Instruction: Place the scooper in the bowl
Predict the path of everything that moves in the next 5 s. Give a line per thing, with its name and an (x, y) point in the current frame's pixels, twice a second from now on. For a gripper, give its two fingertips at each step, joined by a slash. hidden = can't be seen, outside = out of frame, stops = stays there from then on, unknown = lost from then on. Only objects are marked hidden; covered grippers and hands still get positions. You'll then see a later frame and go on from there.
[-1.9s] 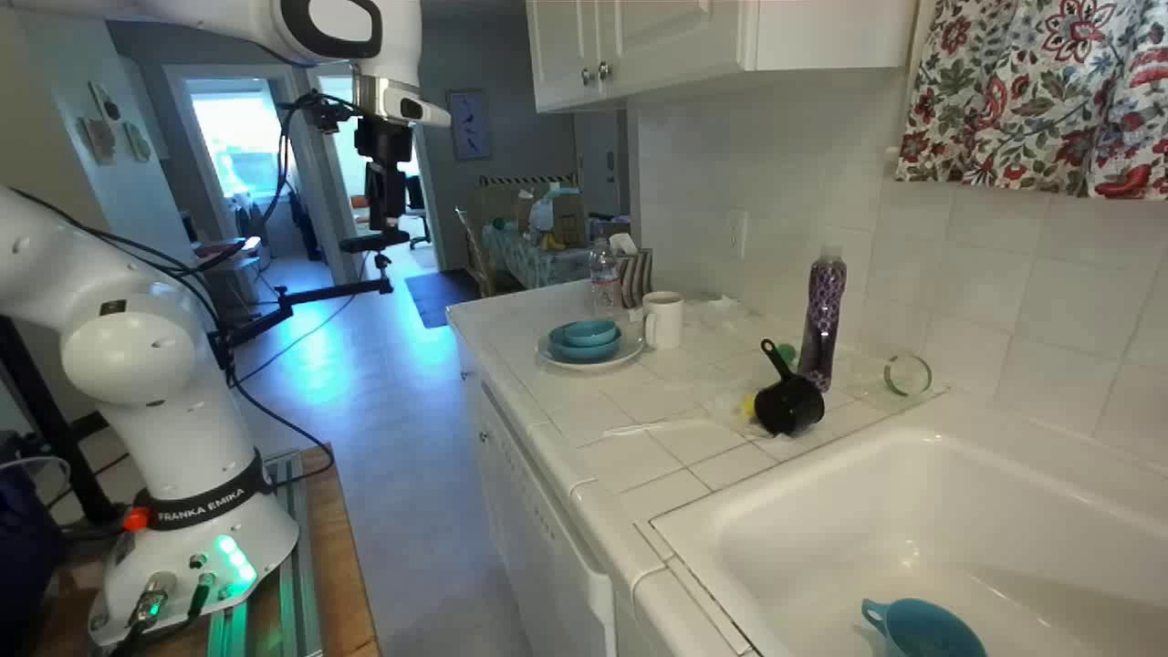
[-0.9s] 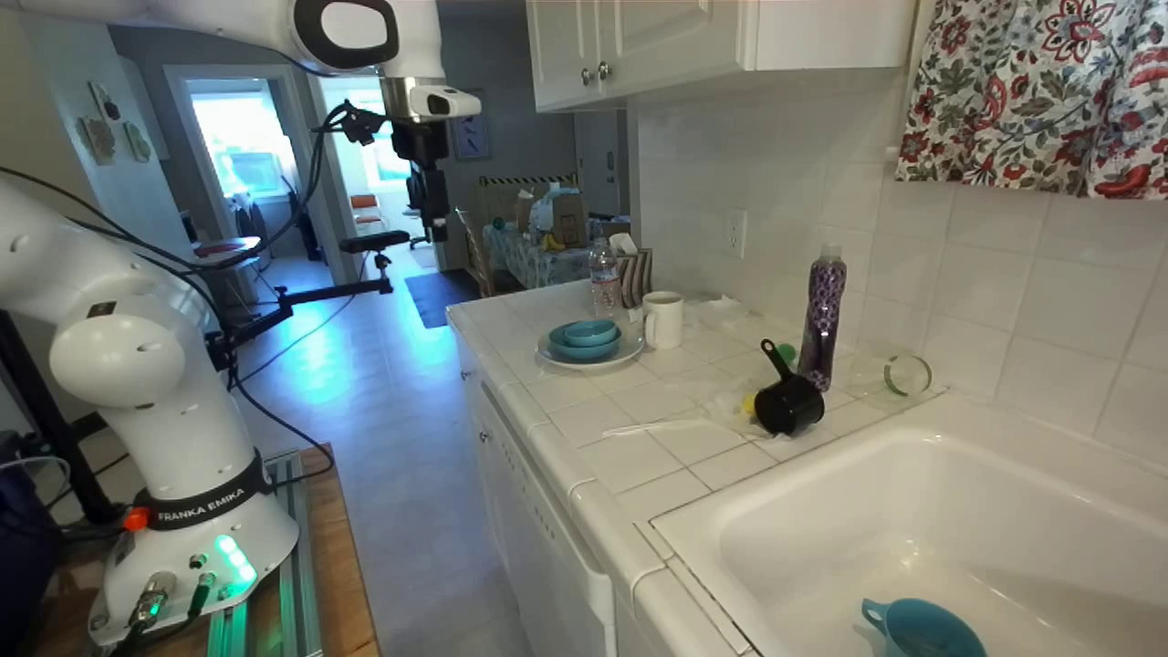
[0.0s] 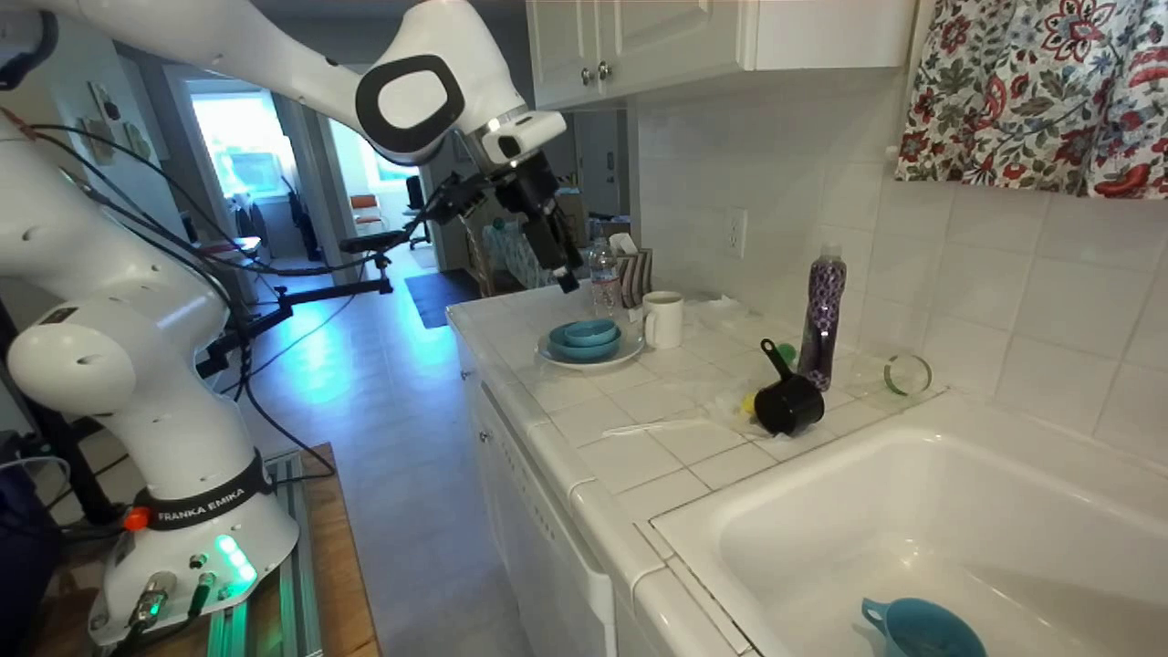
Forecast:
black scooper: (787, 400) (787, 400) (787, 400) (787, 400) (787, 400) (787, 400) (786, 400) (784, 398) (760, 386) (692, 350) (648, 316)
gripper: (574, 290)/(580, 268) (591, 307)/(602, 283) (600, 320)/(630, 291) (642, 344)/(689, 315) (697, 356)/(747, 328) (733, 346)/(778, 320) (755, 364)/(784, 351) (775, 360)/(777, 359) (772, 350)/(775, 349) (691, 316)/(693, 315) (645, 281)/(647, 280)

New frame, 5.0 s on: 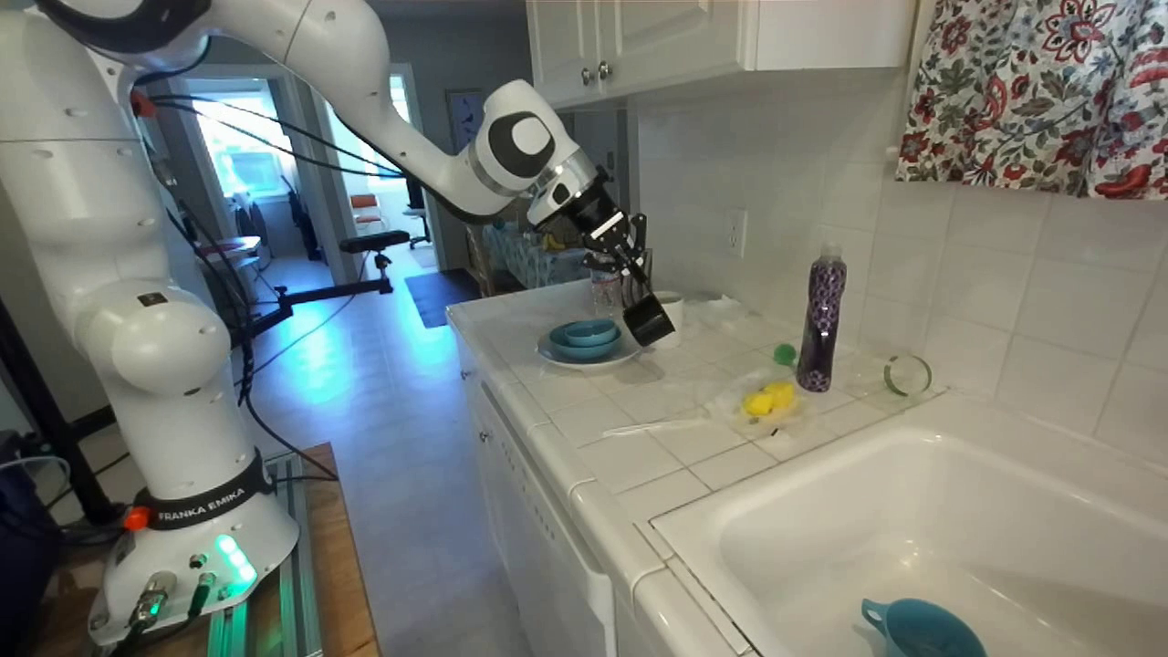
black scooper: (648, 316) (655, 285) (645, 286) (634, 288) (628, 290) (615, 278) (601, 276) (597, 286) (592, 299) (588, 311) (591, 319)
gripper: (645, 281)/(647, 280) (646, 252)/(648, 250) (615, 258)/(617, 256) (618, 261)/(620, 259) (615, 262)/(616, 260) (600, 252)/(601, 250) (586, 252)/(587, 250) (583, 261)/(584, 259) (577, 276)/(578, 275) (578, 283)/(579, 282) (572, 291)/(587, 273)

